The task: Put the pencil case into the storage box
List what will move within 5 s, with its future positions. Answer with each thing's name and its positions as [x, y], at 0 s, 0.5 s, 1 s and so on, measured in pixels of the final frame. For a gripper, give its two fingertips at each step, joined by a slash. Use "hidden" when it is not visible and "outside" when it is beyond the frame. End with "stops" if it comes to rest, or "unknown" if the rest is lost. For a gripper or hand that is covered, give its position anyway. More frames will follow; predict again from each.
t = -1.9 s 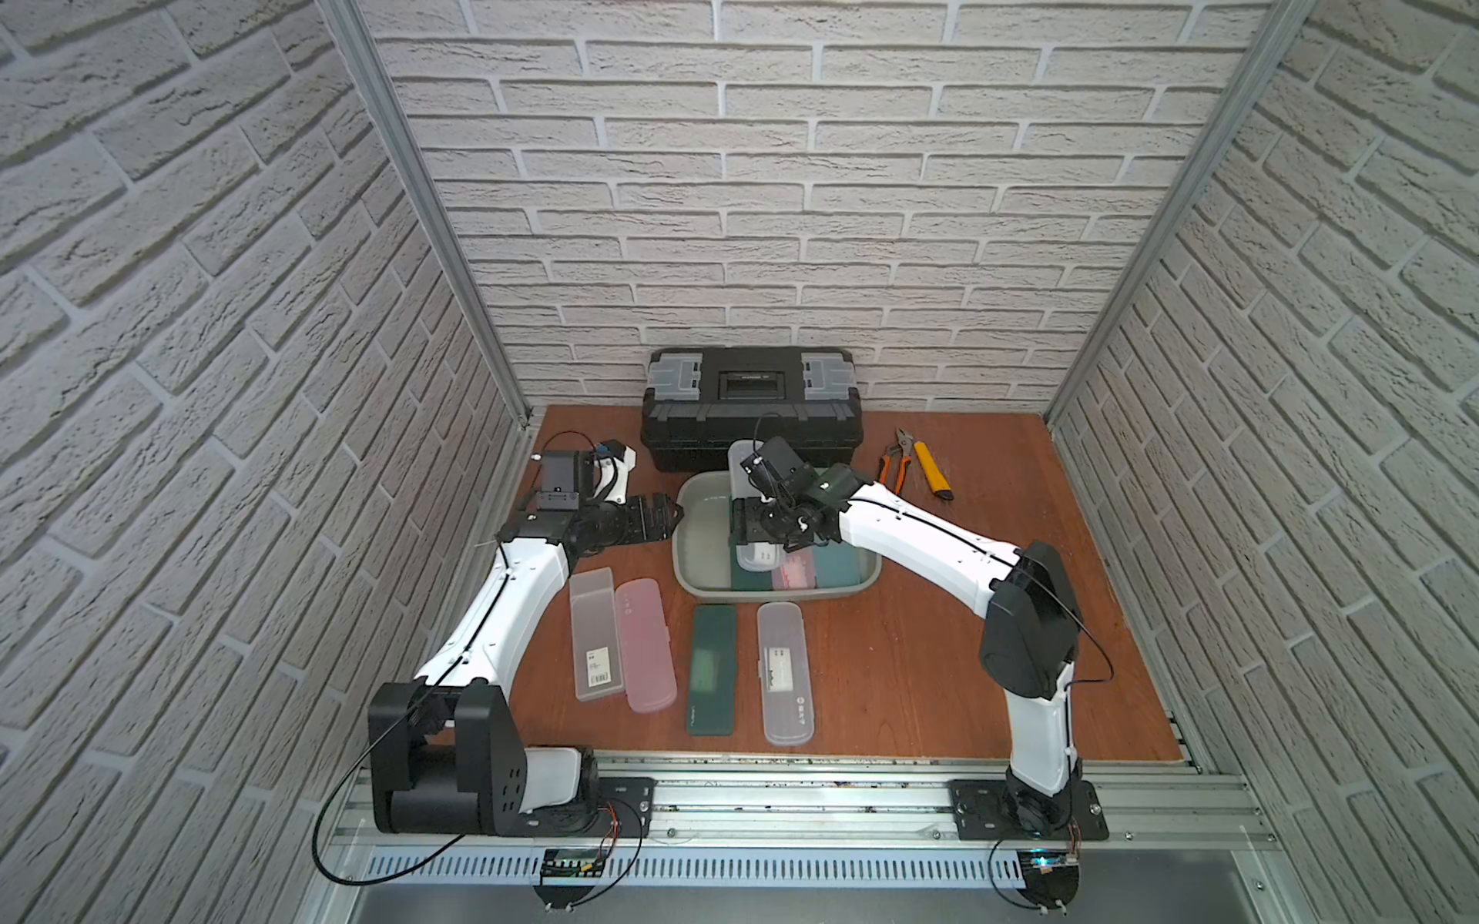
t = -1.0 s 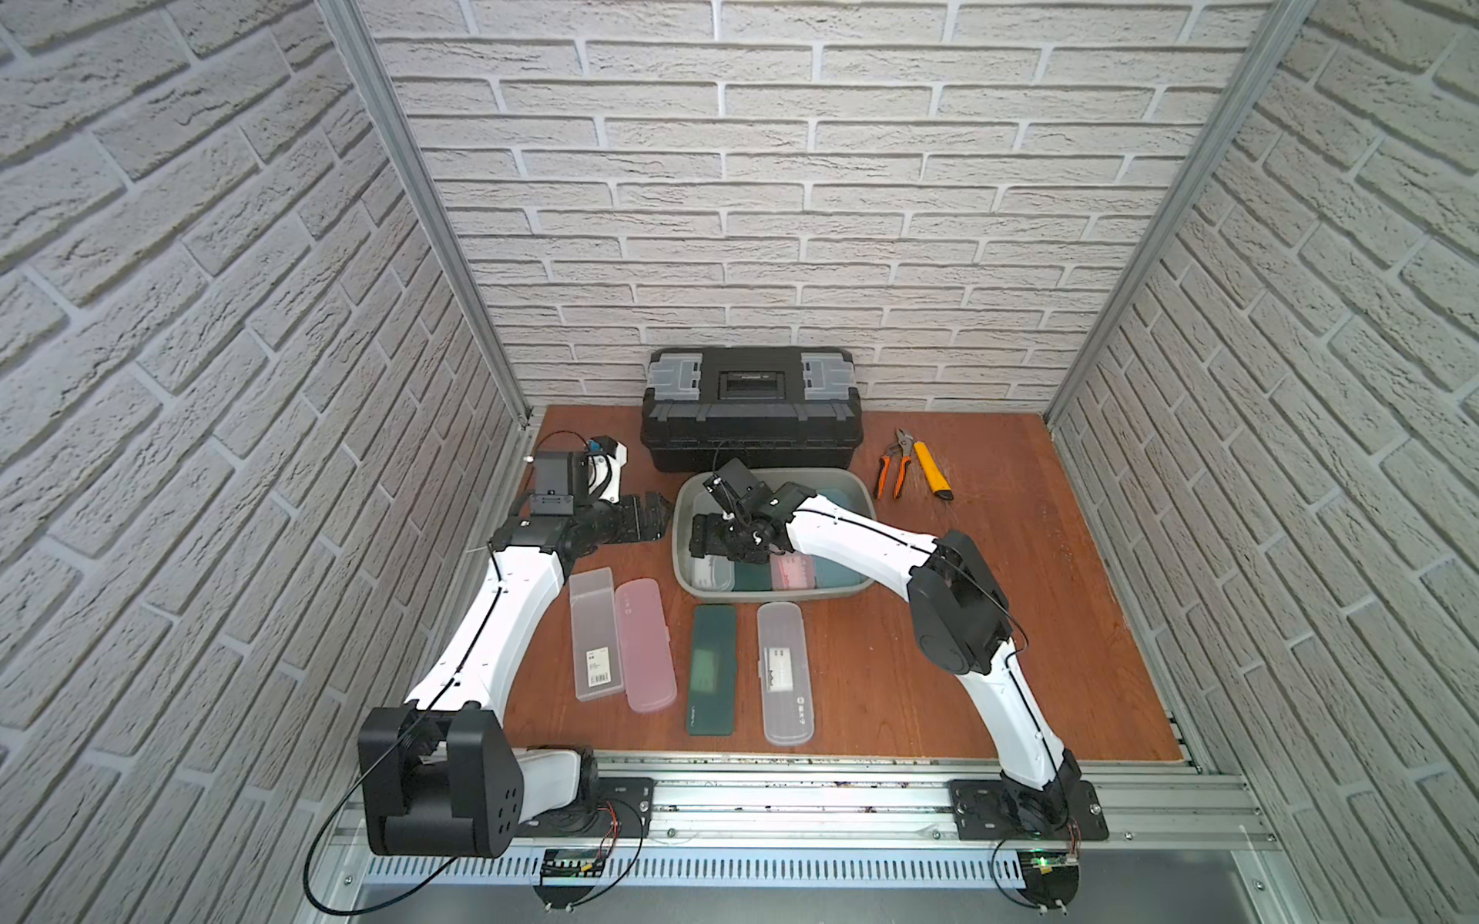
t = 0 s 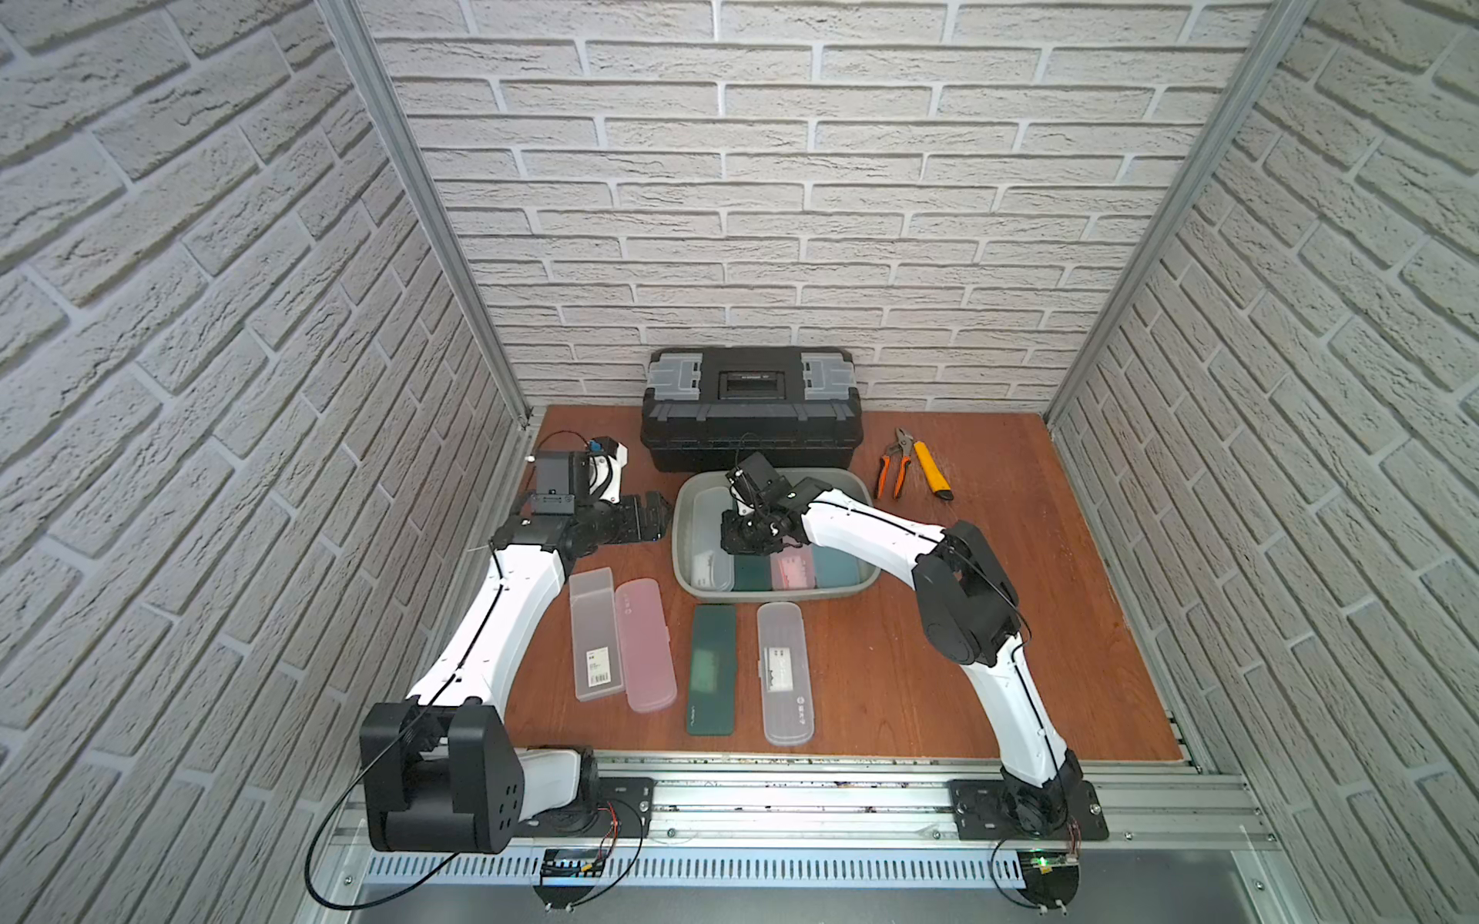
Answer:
robot's left gripper: [622, 514]/[673, 510] [624, 516]/[674, 512] [628, 516]/[680, 515] [666, 546]/[719, 553] [652, 591]/[707, 587] [648, 611]/[703, 603] stops
robot's right gripper: [722, 545]/[733, 545] [715, 546]/[726, 546] [706, 541]/[738, 538] [775, 525]/[811, 520] [805, 635]/[850, 629] [771, 676]/[818, 665] [765, 694]/[814, 679] [777, 691]/[826, 677] [783, 699]/[834, 683] [785, 708]/[834, 690] [791, 710]/[834, 693]

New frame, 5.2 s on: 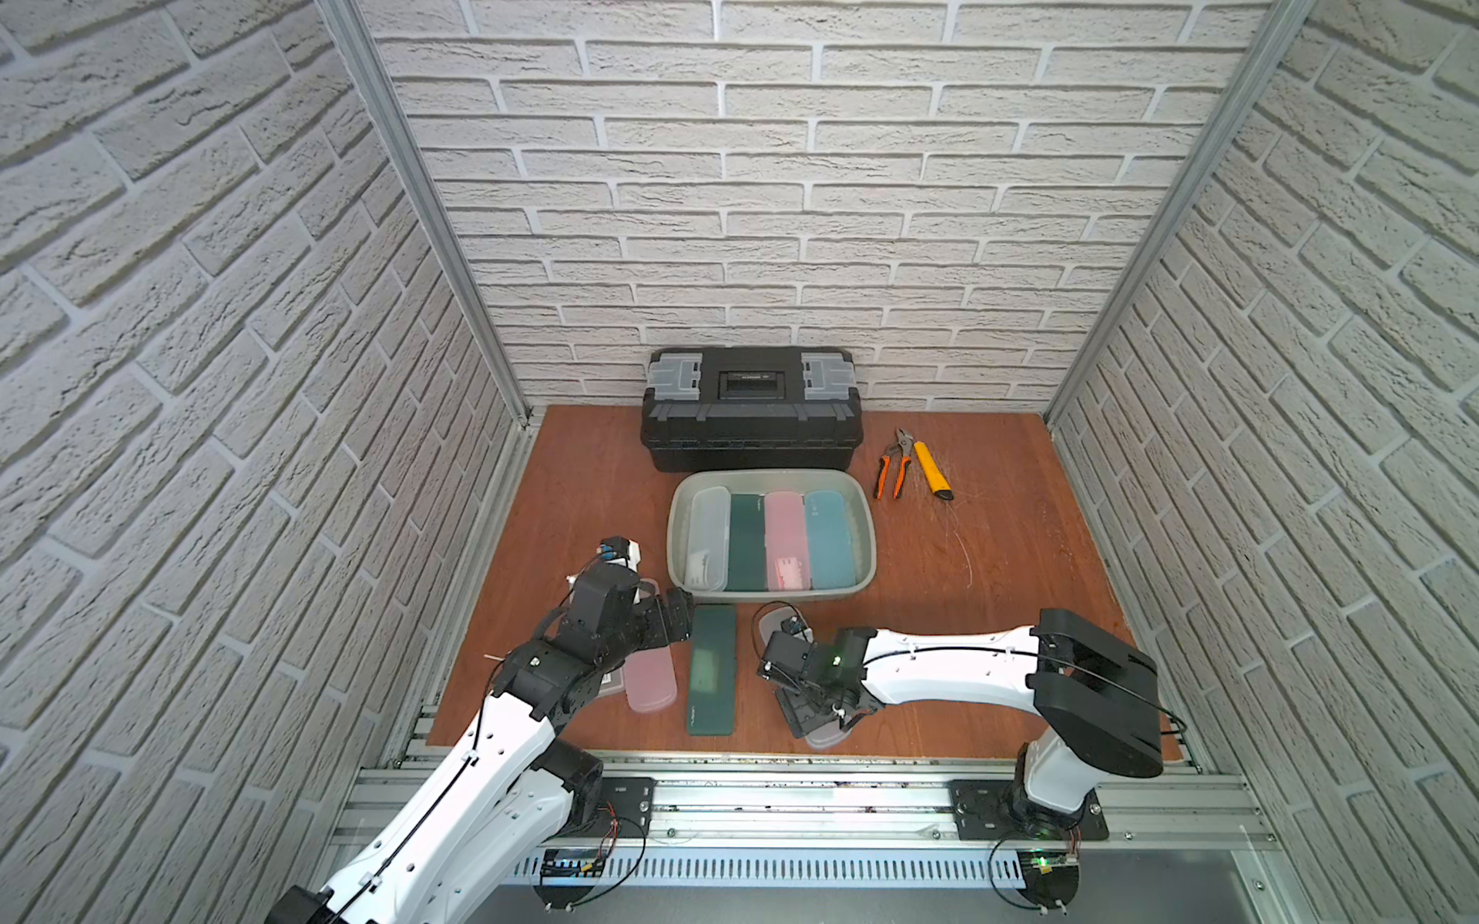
clear rounded pencil case with label: [804, 677] [808, 679] [814, 614] [830, 542] stops
robot's left gripper: [635, 608]/[691, 599] [630, 581]/[688, 573] [639, 525]/[693, 515] [697, 499]/[741, 491] [704, 504]/[746, 505] [700, 498]/[744, 501] [700, 496]/[744, 501] [697, 496]/[742, 502] [687, 511]/[736, 515] [690, 601]/[744, 603] [684, 650]/[739, 644]
robot's right gripper: [795, 716]/[837, 695] [807, 729]/[846, 699] [794, 659]/[836, 636] [818, 566]/[864, 558] [808, 548]/[851, 543] [812, 555]/[854, 548] [814, 557]/[855, 550] [813, 544]/[860, 535] [821, 525]/[867, 518] [831, 560]/[874, 548] [833, 570]/[876, 558]

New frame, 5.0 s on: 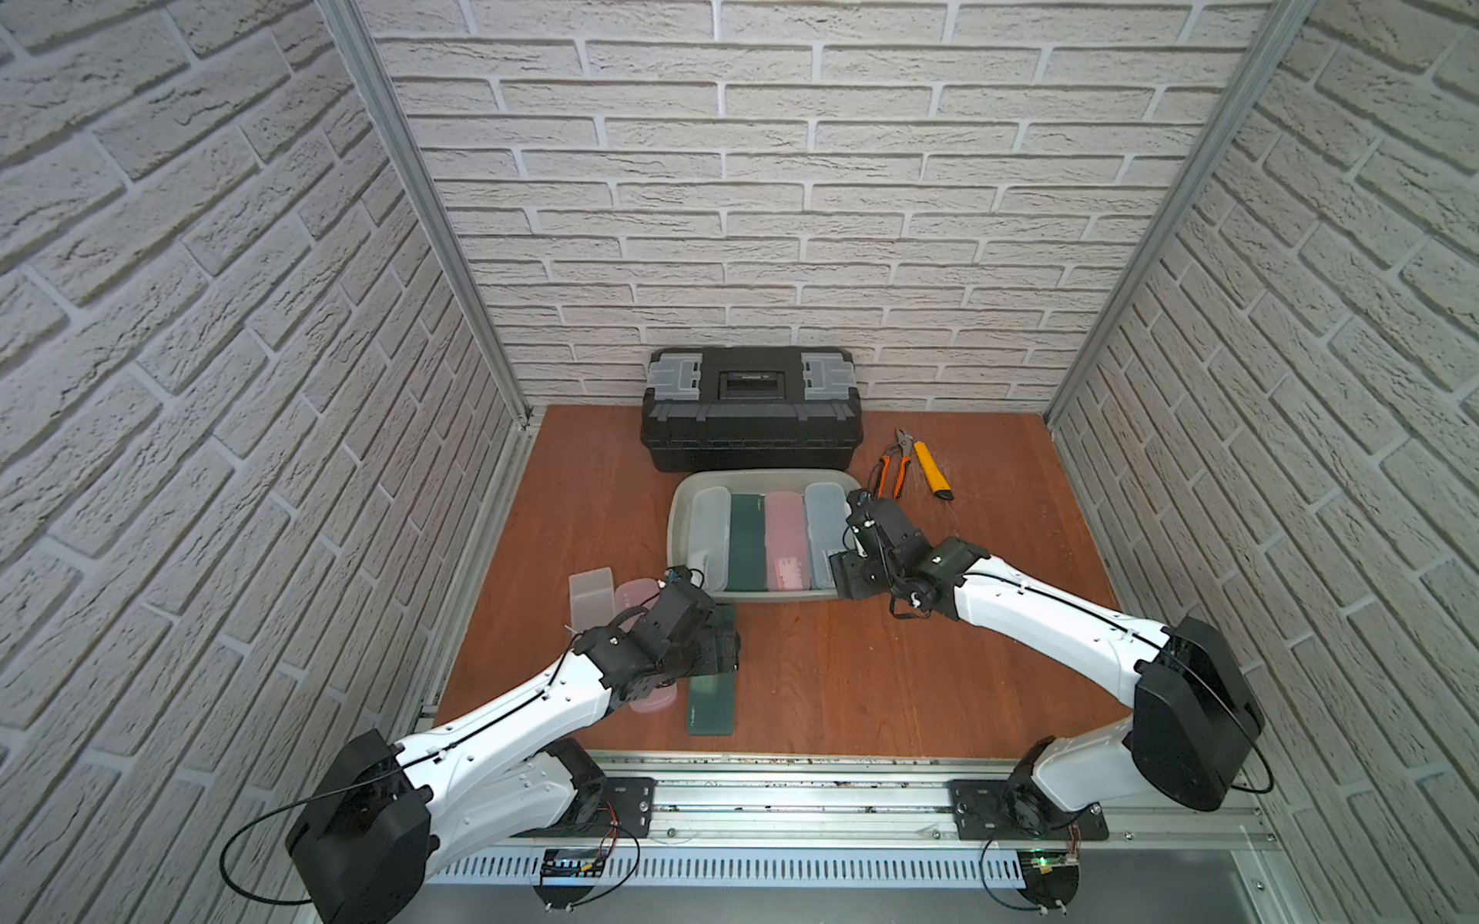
dark green pencil case: [712, 670] [720, 670] [733, 669] [739, 668] [739, 668] [739, 668] [739, 668] [737, 668] [728, 668] [746, 668] [760, 668]
robot's left gripper: [683, 649]/[739, 643] [690, 664]/[746, 659] [715, 656]/[771, 655] [655, 603]/[713, 592] [598, 601]/[654, 580] [607, 606]/[661, 586] stops
robot's right gripper: [833, 570]/[876, 558] [831, 574]/[874, 561] [832, 578]/[875, 565] [789, 621]/[835, 614] [712, 681]/[761, 667] [712, 689]/[762, 670] [748, 691]/[798, 673] [710, 699]/[764, 680] [696, 702]/[750, 682] [733, 706]/[786, 686] [749, 704]/[804, 681]

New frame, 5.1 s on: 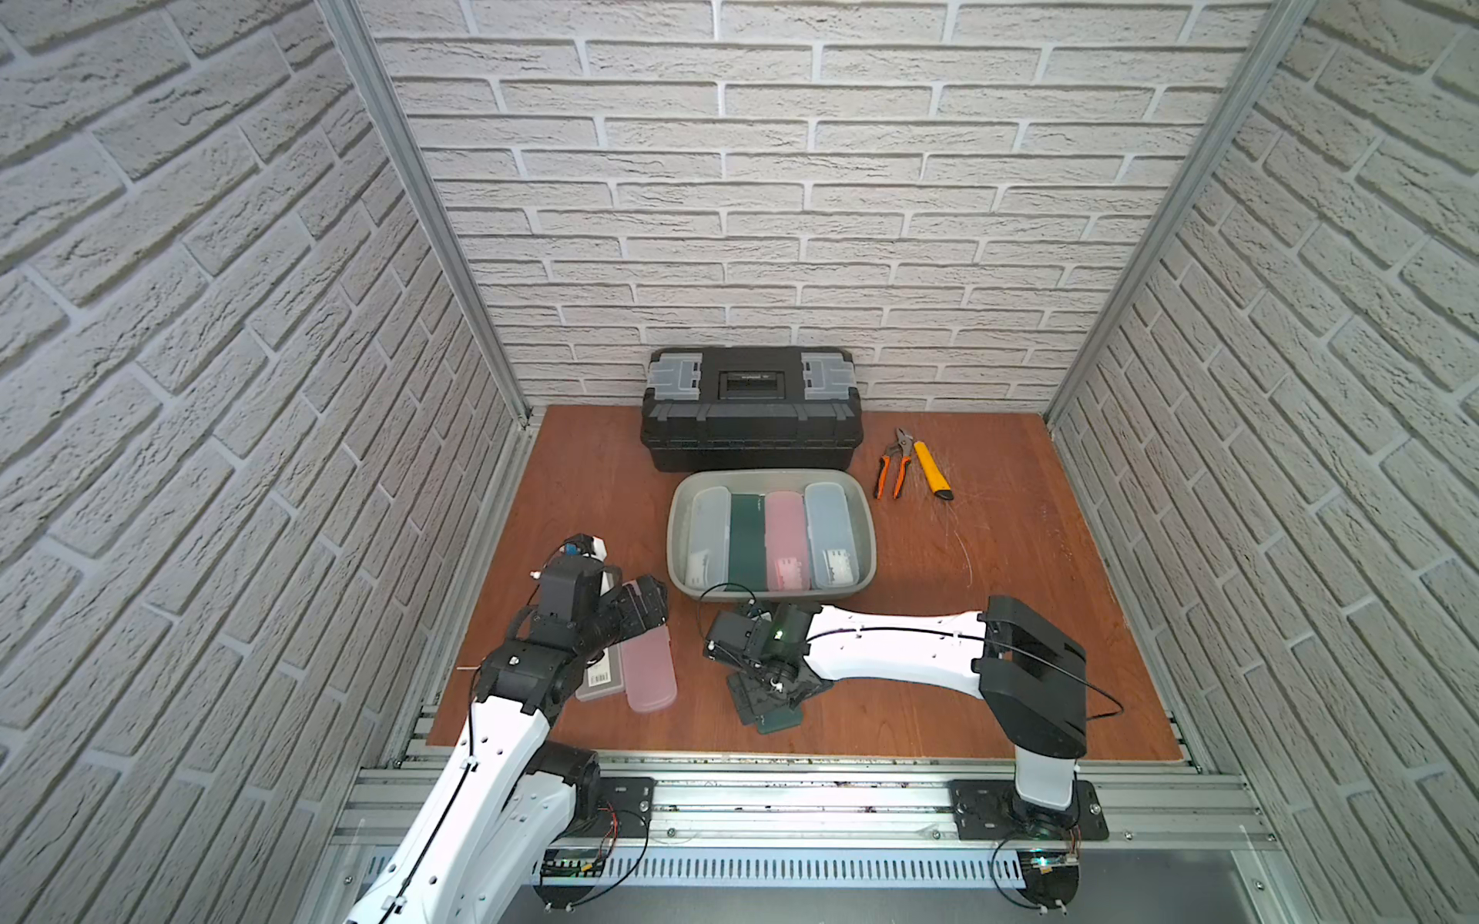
dark green pencil case: [763, 668] [785, 672] [797, 681] [792, 670] [790, 613] [789, 556] [788, 529] stops
robot's left gripper: [612, 609]/[665, 588] [612, 608]/[664, 588] [614, 608]/[667, 588] [629, 585]/[683, 572] [649, 499]/[697, 490] [653, 512]/[700, 512] [650, 510]/[698, 511] [646, 510]/[695, 512] [641, 513]/[691, 514] [628, 565]/[680, 553] [635, 621]/[690, 605]
robot's right gripper: [749, 705]/[803, 683] [758, 715]/[803, 696] [807, 723]/[845, 698] [798, 722]/[832, 689] [772, 570]/[813, 557] [768, 551]/[807, 545] [777, 562]/[815, 555] [771, 558]/[816, 551] [771, 535]/[812, 528] [780, 551]/[809, 545] [763, 556]/[792, 550]

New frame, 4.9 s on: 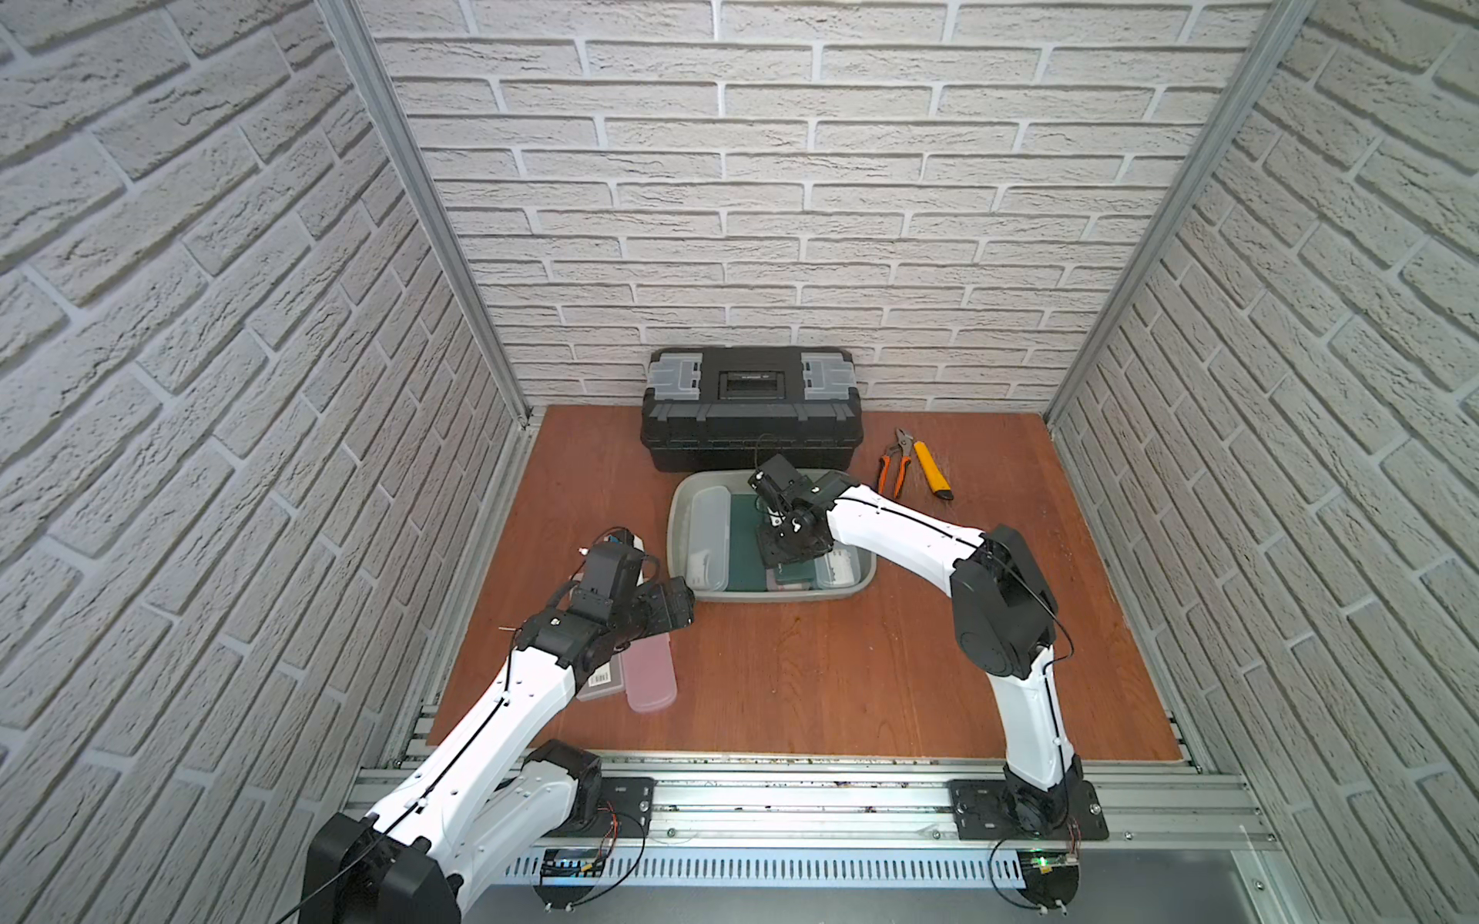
pink pencil case: [645, 644] [645, 644] [646, 644] [656, 643] [659, 642] [659, 642] [657, 642] [655, 642] [656, 642] [680, 633] [737, 547]
robot's left gripper: [637, 611]/[691, 596] [629, 645]/[685, 627] [624, 674]/[680, 652] [636, 679]/[694, 664] [620, 642]/[680, 625] [548, 600]/[604, 568] [542, 593]/[592, 557] [543, 591]/[593, 555] [542, 586]/[592, 550] [539, 565]/[592, 530] [599, 523]/[654, 502]
robot's right gripper: [764, 557]/[793, 551] [759, 527]/[791, 521] [778, 551]/[811, 545] [782, 548]/[815, 542] [769, 573]/[806, 564] [699, 643]/[743, 626] [657, 694]/[705, 666] [646, 696]/[693, 668] [651, 693]/[692, 666] [679, 686]/[719, 655] [715, 583]/[759, 567]

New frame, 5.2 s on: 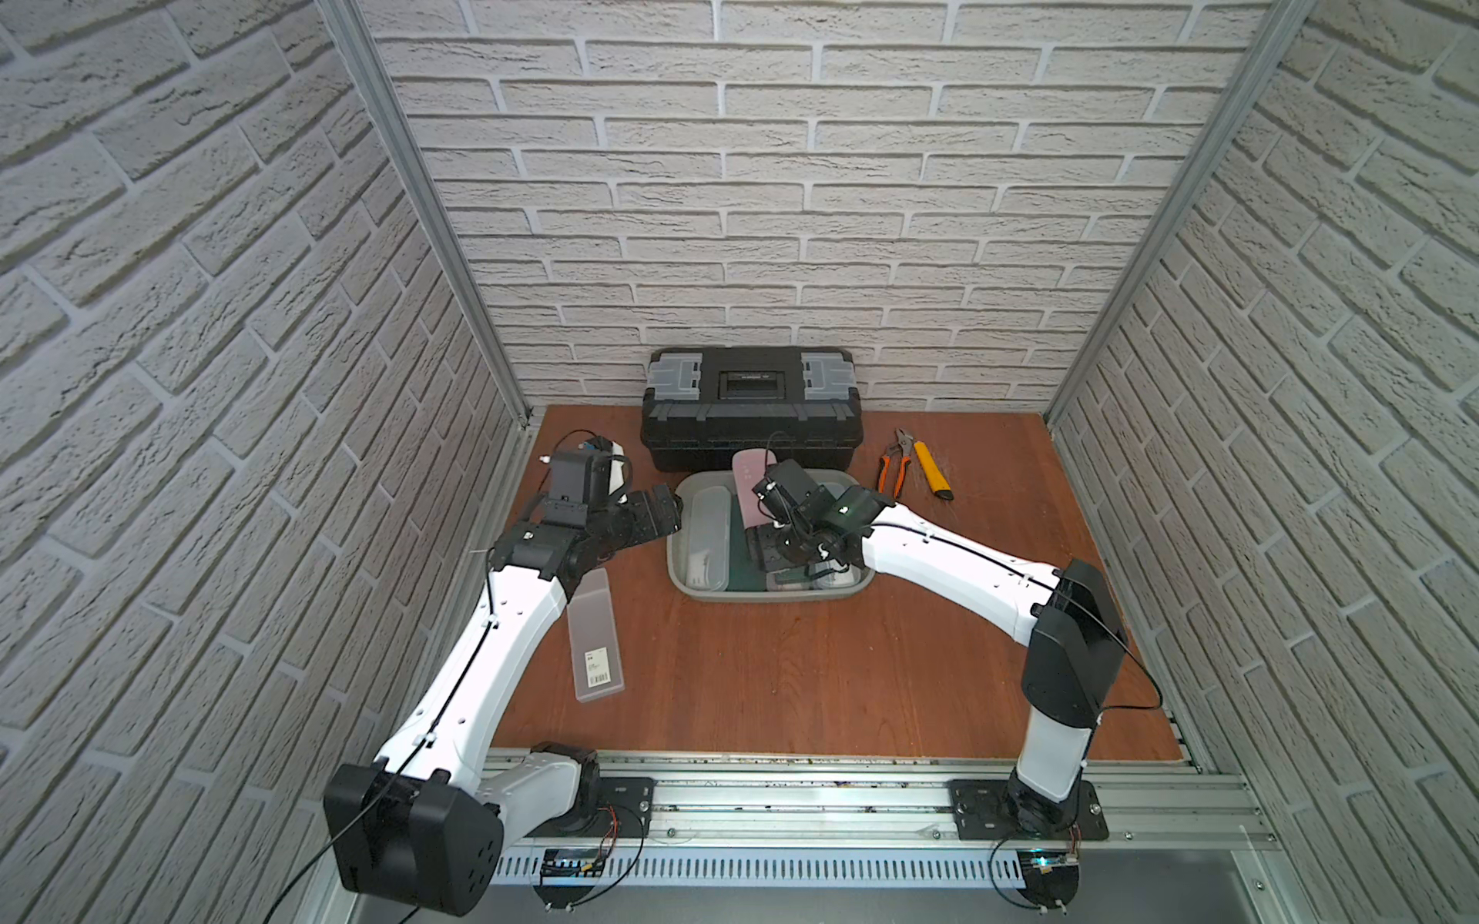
robot's left gripper: [628, 521]/[682, 504] [646, 526]/[700, 511] [640, 526]/[695, 513] [616, 540]/[670, 522] [611, 558]/[665, 540] [608, 560]/[662, 542] [593, 594]/[648, 573] [564, 637]/[616, 603] [569, 653]/[621, 620] [578, 665]/[630, 633] [592, 656]/[633, 637]
robot's right gripper: [749, 555]/[792, 546] [745, 559]/[786, 556] [735, 561]/[779, 559] [742, 544]/[779, 539] [753, 547]/[772, 543] [753, 551]/[772, 547] [764, 513]/[786, 507] [786, 550]/[817, 542] [789, 554]/[825, 545] [794, 565]/[829, 556] [797, 564]/[833, 553]

